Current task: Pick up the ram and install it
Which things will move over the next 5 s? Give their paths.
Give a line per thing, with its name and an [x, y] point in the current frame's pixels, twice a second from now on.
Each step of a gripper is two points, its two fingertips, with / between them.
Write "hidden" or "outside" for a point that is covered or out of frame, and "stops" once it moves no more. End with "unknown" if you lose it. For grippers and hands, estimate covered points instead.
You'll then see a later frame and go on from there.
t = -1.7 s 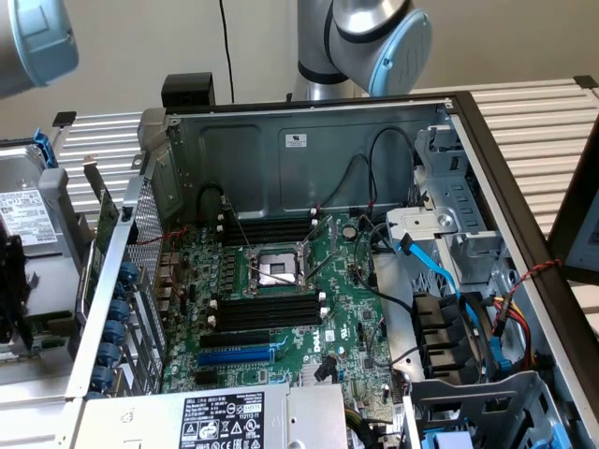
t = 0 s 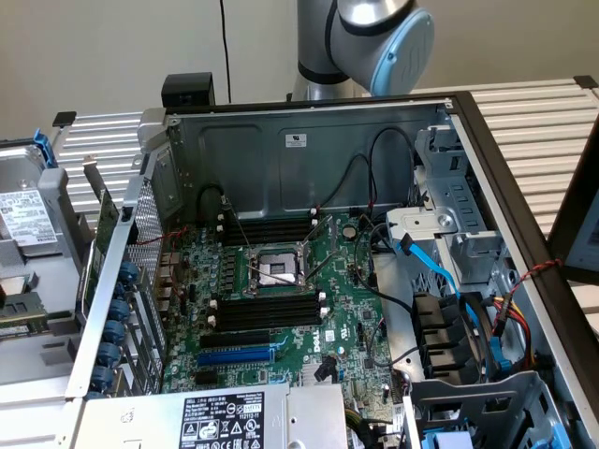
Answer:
green RAM stick: [0, 308] [0, 294] [0, 281] [0, 264] [0, 246] [0, 229] [8, 215] [19, 202] [29, 190] [53, 185] [80, 183]
black two-finger gripper: [0, 308]/[3, 300] outside outside outside outside [4, 225]/[7, 218] [16, 215]/[19, 207] [31, 202]/[34, 194] [46, 189]/[49, 181] [71, 184]/[74, 177] [99, 182]/[102, 175]

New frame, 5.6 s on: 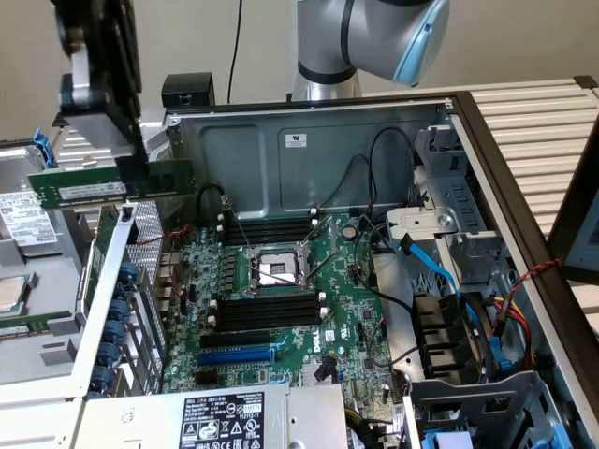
green RAM stick: [112, 183] [140, 184] [165, 181] [183, 174] [195, 167] [208, 161] [215, 160] [224, 160] [233, 160] [241, 158] [247, 155]
black two-finger gripper: [134, 181]/[137, 174] [162, 182]/[164, 175] [187, 181]/[189, 173] [205, 173]/[207, 166] [216, 165]/[218, 158] [227, 159]/[229, 152] [235, 159]/[237, 152] [243, 158]/[244, 152] [252, 158]/[253, 152] [260, 156]/[261, 150] [266, 153]/[267, 147]

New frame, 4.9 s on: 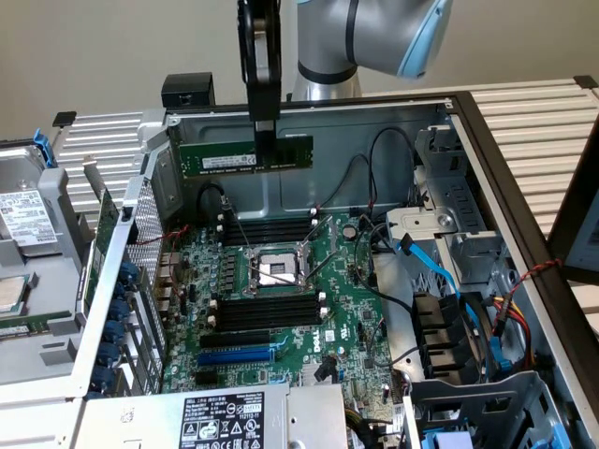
green RAM stick: [246, 156] [250, 152] [253, 150] [255, 153] [256, 158] [259, 166] [261, 174] [263, 181] [263, 187] [262, 192] [262, 198]
black two-finger gripper: [266, 154]/[267, 148] [269, 150]/[270, 143] [271, 148]/[272, 142] [272, 151]/[273, 145] [274, 157]/[275, 150] [275, 164]/[276, 158] [277, 172]/[278, 166] [278, 180]/[279, 173] [278, 185]/[279, 179] [278, 191]/[279, 184] [278, 196]/[279, 190]

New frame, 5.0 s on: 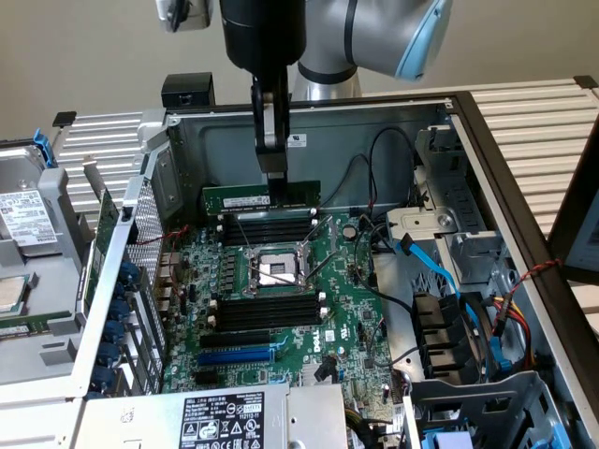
green RAM stick: [262, 198] [262, 204] [262, 208] [262, 209] [262, 208] [262, 209] [262, 212] [263, 218] [263, 224] [263, 230] [264, 236]
black two-finger gripper: [278, 196]/[279, 190] [277, 202]/[278, 195] [277, 206]/[278, 199] [277, 207]/[278, 200] [277, 207]/[278, 200] [277, 208]/[278, 202] [277, 210]/[278, 204] [277, 217]/[278, 210] [278, 223]/[278, 216] [278, 229]/[279, 222] [278, 235]/[279, 228]

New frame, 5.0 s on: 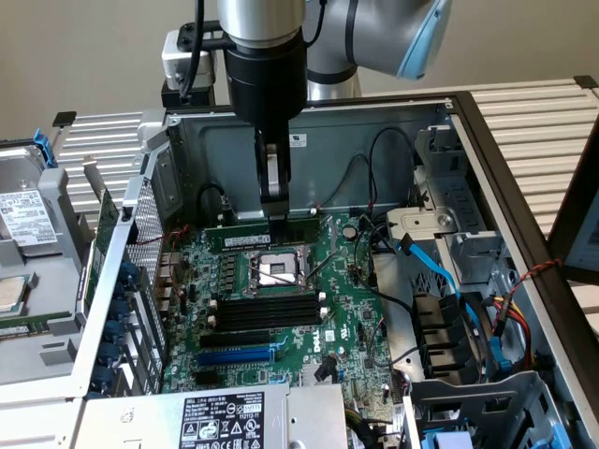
green RAM stick: [264, 236] [265, 242] [265, 248] [266, 255] [266, 262] [267, 268] [267, 272] [268, 275] [268, 279] [269, 285] [269, 290]
black two-finger gripper: [278, 235]/[279, 228] [279, 241]/[280, 234] [279, 247]/[280, 241] [280, 254]/[281, 248] [280, 261]/[281, 254] [281, 267]/[282, 261] [281, 271]/[282, 265] [281, 275]/[282, 268] [282, 279]/[283, 272] [282, 284]/[283, 277] [283, 290]/[284, 283]

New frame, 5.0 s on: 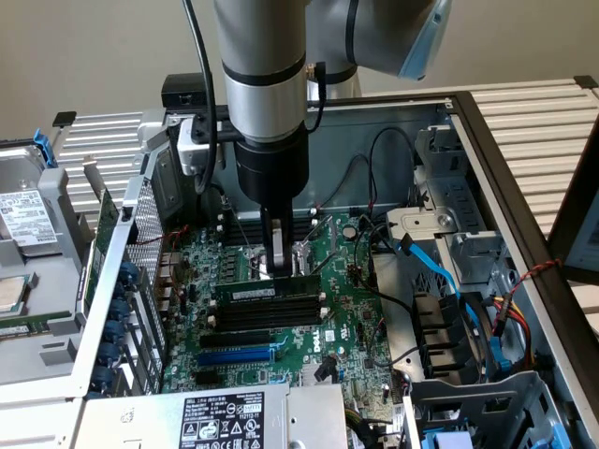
green RAM stick: [269, 290] [269, 293] [270, 296] [270, 298] [270, 300] [269, 301] stops
black two-finger gripper: [283, 290]/[284, 283] [283, 293]/[284, 287] [283, 296]/[283, 290] [282, 297]/[283, 291] [282, 299]/[283, 292] [282, 300]/[283, 294] stops

